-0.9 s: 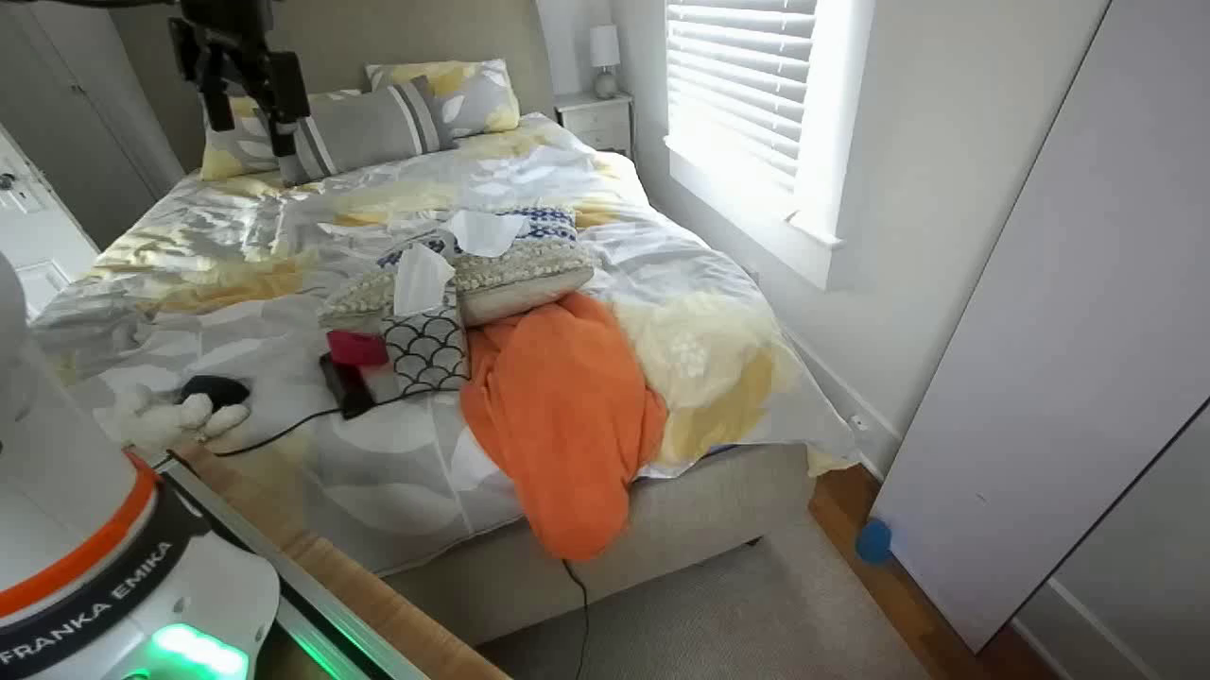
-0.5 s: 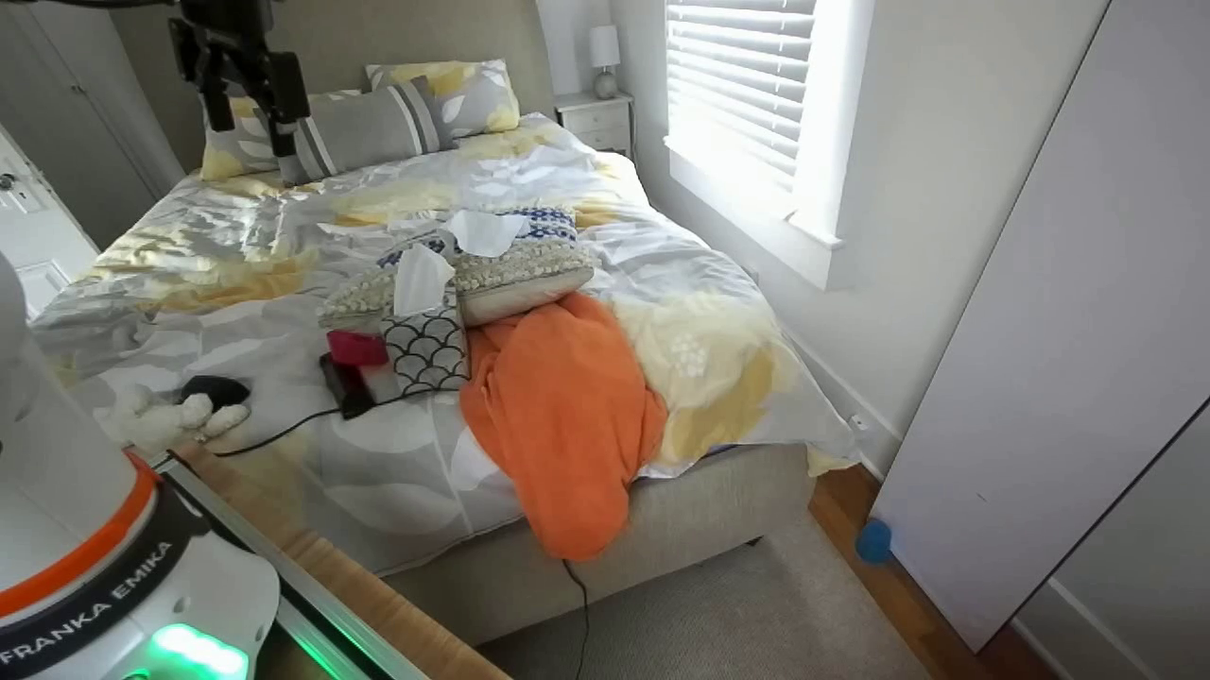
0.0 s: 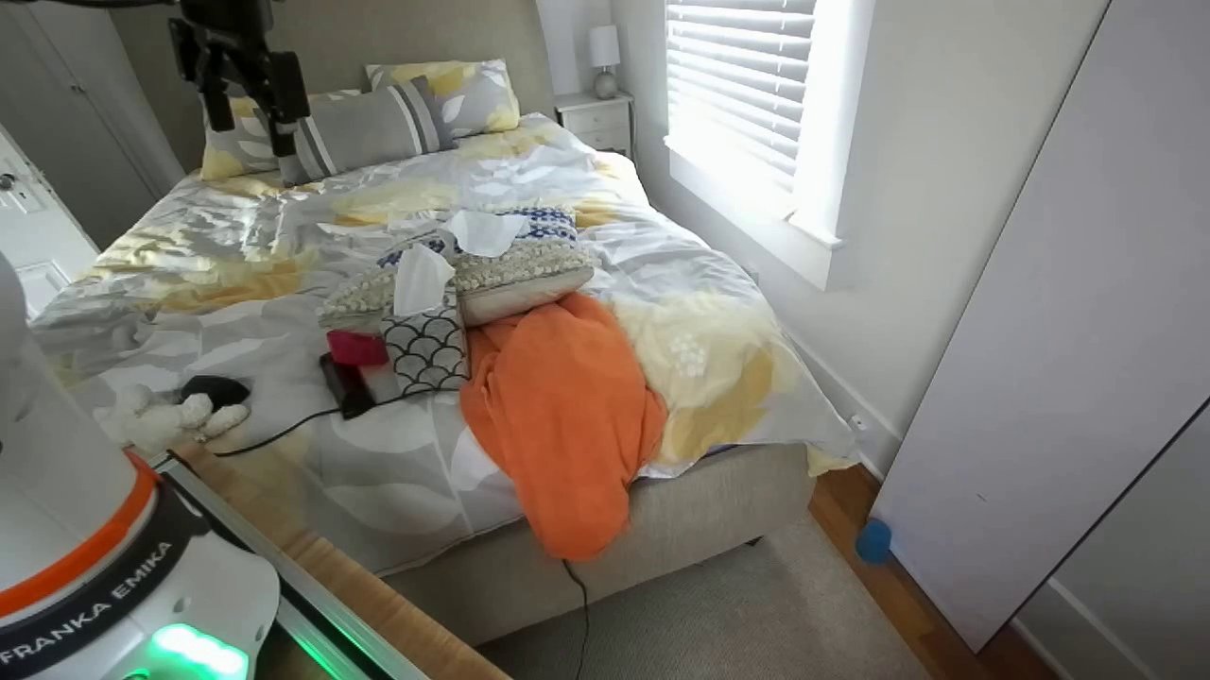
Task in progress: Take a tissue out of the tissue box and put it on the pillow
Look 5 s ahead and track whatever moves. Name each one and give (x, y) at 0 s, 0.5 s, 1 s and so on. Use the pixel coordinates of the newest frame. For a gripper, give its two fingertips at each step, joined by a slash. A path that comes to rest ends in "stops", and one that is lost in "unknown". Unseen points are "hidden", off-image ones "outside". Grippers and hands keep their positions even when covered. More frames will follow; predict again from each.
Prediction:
white tissue: (422, 283) (422, 283) (422, 283) (422, 283) (422, 283) (422, 283) (422, 283) (423, 283) (423, 276) (434, 207) (440, 156)
gripper: (287, 156)/(230, 134) (287, 156)/(230, 134) (288, 159)/(230, 136) (336, 186)/(289, 164) (384, 237)/(345, 219) (403, 262)/(368, 245) (425, 261)/(395, 248) (433, 263)/(421, 257) (427, 236)/(427, 236) (425, 134)/(424, 134) (421, 66)/(421, 66)

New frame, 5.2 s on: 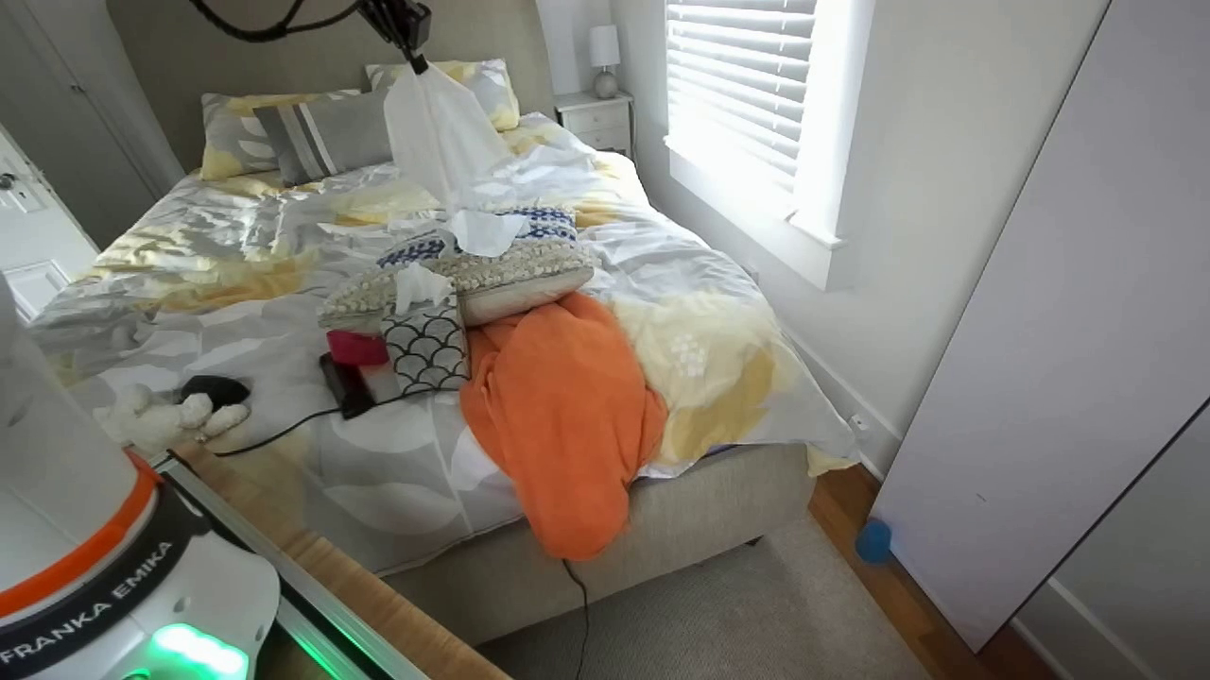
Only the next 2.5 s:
white tissue: (442, 136) (450, 184) (458, 212) (451, 221) (440, 227) (435, 230)
gripper: (423, 72)/(422, 72) (427, 133)/(427, 133) (421, 195)/(421, 195) (408, 224)/(398, 221) (406, 168)/(370, 161) (405, 120)/(359, 114)

